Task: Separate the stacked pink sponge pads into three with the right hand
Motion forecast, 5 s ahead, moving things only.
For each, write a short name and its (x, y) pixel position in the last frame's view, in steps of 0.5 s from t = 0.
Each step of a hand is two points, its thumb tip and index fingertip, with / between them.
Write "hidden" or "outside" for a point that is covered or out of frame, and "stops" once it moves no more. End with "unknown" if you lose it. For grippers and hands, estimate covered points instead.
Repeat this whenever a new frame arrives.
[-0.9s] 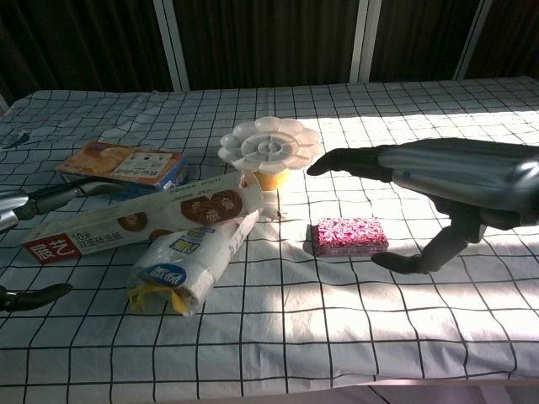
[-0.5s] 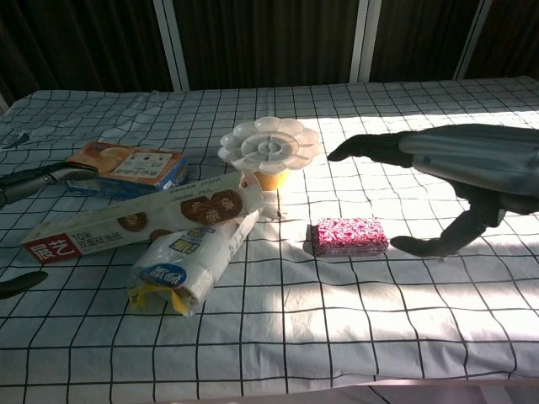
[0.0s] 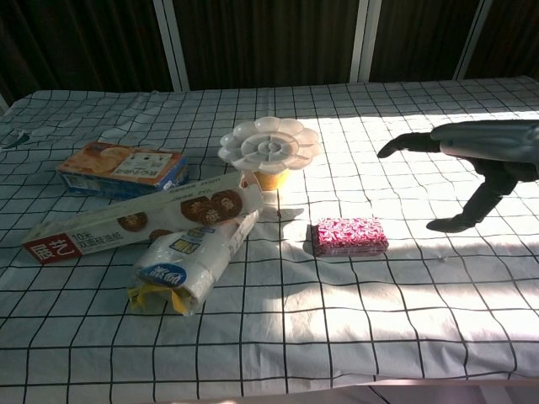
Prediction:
pink patterned pad: (351, 232) (351, 232) (351, 232) (351, 232) (351, 232) (355, 228) (377, 208) (409, 210) stops
right hand: (428, 226)/(378, 156) (385, 242)/(349, 183) (375, 254)/(345, 204) (367, 256)/(343, 215) (363, 256)/(345, 218) (364, 249)/(349, 213) (385, 226)/(371, 193) (414, 228)/(399, 192) (402, 238)/(367, 178) (370, 256)/(338, 197) (364, 262)/(340, 217)

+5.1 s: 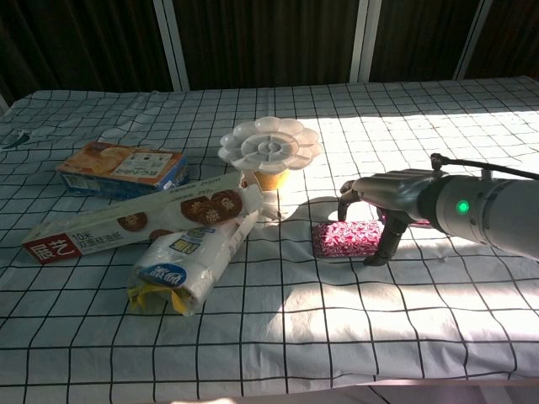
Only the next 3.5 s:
pink patterned pad: (350, 237) (351, 237) (354, 234) (361, 226) (409, 244) (439, 270) stops
right hand: (365, 263)/(342, 221) (361, 259)/(343, 223) (363, 255)/(347, 219) (370, 245)/(353, 208) (423, 262)/(398, 221) (463, 287)/(428, 236) (495, 272)/(438, 188) outside

